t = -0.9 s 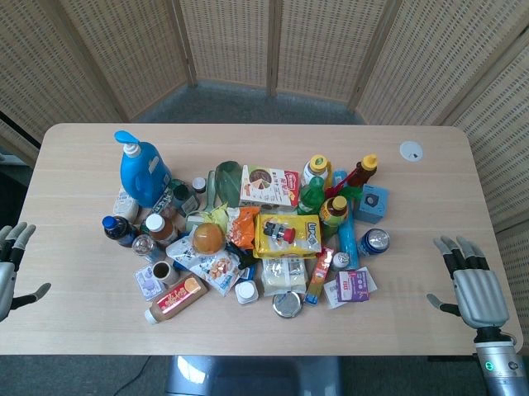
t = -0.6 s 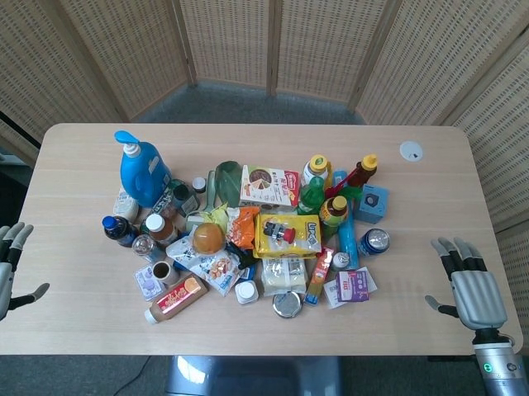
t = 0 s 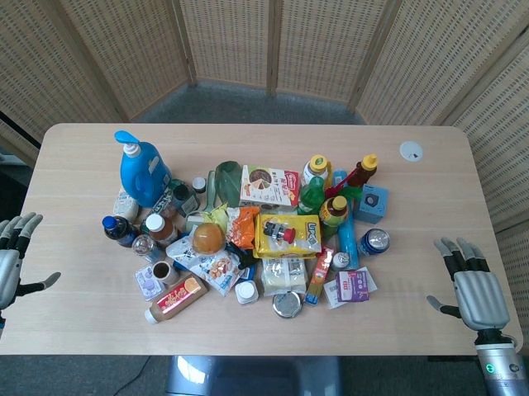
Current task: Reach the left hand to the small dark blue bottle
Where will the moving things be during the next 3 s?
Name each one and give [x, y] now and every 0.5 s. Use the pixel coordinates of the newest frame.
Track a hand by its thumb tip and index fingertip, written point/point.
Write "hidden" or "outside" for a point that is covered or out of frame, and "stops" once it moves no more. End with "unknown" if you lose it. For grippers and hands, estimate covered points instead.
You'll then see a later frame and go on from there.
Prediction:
small dark blue bottle: [121, 231] [121, 231] [121, 231] [121, 231] [120, 235] [114, 230] [106, 219]
left hand: [60, 274]/[41, 216] [84, 254]/[62, 201] [104, 247]/[83, 197] [125, 245]/[107, 196] [128, 246]/[117, 212] [127, 238]/[118, 215] [123, 224]/[110, 204]

